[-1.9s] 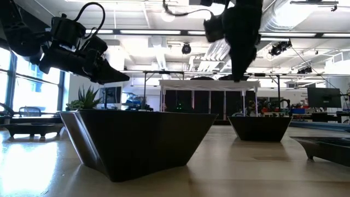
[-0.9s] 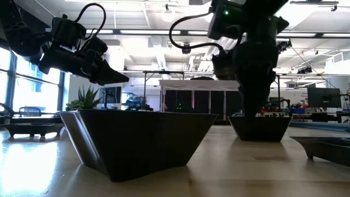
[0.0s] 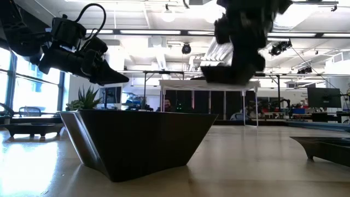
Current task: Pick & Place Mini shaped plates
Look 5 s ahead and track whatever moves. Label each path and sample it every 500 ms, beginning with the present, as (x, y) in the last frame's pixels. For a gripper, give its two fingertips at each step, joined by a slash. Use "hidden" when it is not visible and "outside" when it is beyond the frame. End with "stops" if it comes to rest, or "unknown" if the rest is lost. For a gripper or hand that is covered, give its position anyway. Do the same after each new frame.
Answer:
black angular mini plate: (226, 75) (226, 114) (219, 120) (216, 122) (216, 122) (216, 122) (216, 122) (233, 119) (243, 123) stops
robot's right gripper: (231, 73)/(231, 74) (230, 43)/(231, 44) (227, 57)/(228, 58) (215, 87)/(220, 89) (214, 110)/(219, 109) (216, 120)/(219, 119) (217, 119)/(217, 119) (240, 114)/(239, 114) (256, 102)/(257, 102) (270, 104)/(281, 106) (260, 116)/(270, 120)

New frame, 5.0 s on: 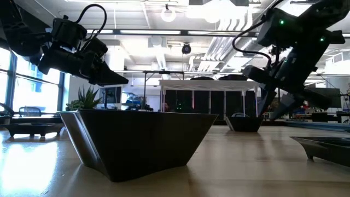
black angular mini plate: (244, 124) (245, 124) (242, 116) (239, 103) (235, 86) (232, 69) (231, 73) (233, 77) stops
robot's right gripper: (260, 116)/(270, 120) (256, 126)/(266, 130) (256, 126)/(257, 126) (233, 76)/(234, 76) (238, 49)/(238, 49) (238, 69)/(239, 69) (238, 72)/(238, 72) (240, 72)/(242, 73) (230, 63)/(230, 63) (258, 66)/(259, 68) (235, 73)/(240, 82)

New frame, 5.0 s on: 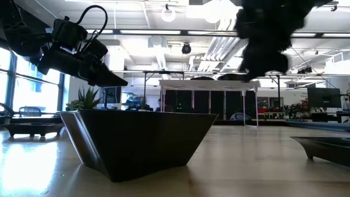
black rounded mini plate: hidden hidden hidden hidden hidden (170, 49) (203, 117) (204, 121) stops
robot's right gripper: (235, 73)/(240, 82) (165, 105)/(172, 113) (162, 121)/(165, 124) (161, 121)/(164, 124) (155, 116)/(156, 116) (182, 47)/(183, 48) (209, 45)/(209, 45) (209, 39)/(210, 39) (197, 98)/(197, 98) (192, 107)/(200, 106) (195, 111)/(203, 109)

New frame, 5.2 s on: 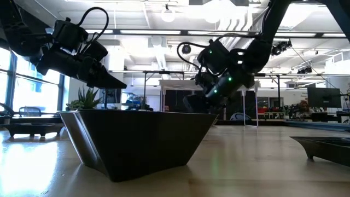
robot's right gripper: (195, 114)/(203, 112) (197, 116)/(209, 116) (194, 118)/(206, 115) (199, 124)/(206, 122) (199, 119)/(199, 119) (192, 118)/(192, 118) (194, 111)/(198, 111) (203, 104)/(213, 108) (207, 121)/(215, 124) (207, 121)/(207, 121) (198, 103)/(198, 103)

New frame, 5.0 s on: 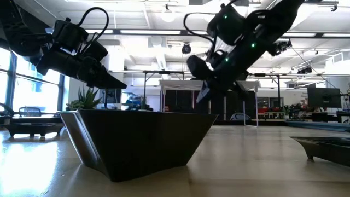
black rounded mini plate: hidden hidden hidden hidden hidden (184, 77) (200, 56) (203, 66) (202, 73) (202, 79) (202, 79)
robot's right gripper: (198, 102)/(198, 102) (198, 109)/(204, 112) (196, 118)/(200, 120) (198, 120)/(199, 121) (197, 120)/(197, 120) (193, 86)/(193, 86) (210, 54)/(210, 54) (214, 66)/(214, 66) (212, 75)/(213, 75) (207, 72)/(211, 74) (199, 55)/(199, 55)

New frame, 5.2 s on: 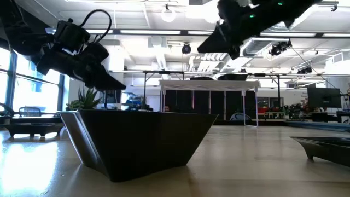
black footed rectangular plate: (34, 130) (34, 130) (34, 130) (34, 130) (34, 130) (34, 130) (35, 129) (38, 125) (62, 110) (115, 81) (158, 57)
robot's left gripper: (126, 88)/(126, 88) (113, 96)/(113, 96) (53, 93)/(46, 89) (24, 119)/(12, 119) (28, 132)/(17, 134) (31, 119)/(30, 119) (26, 127)/(17, 129) (24, 131)/(21, 132) (54, 103)/(53, 103) (136, 69)/(136, 69) (155, 58)/(155, 58)
robot's right gripper: (198, 50)/(198, 50) (212, 44)/(212, 44) (219, 37)/(219, 37) stops

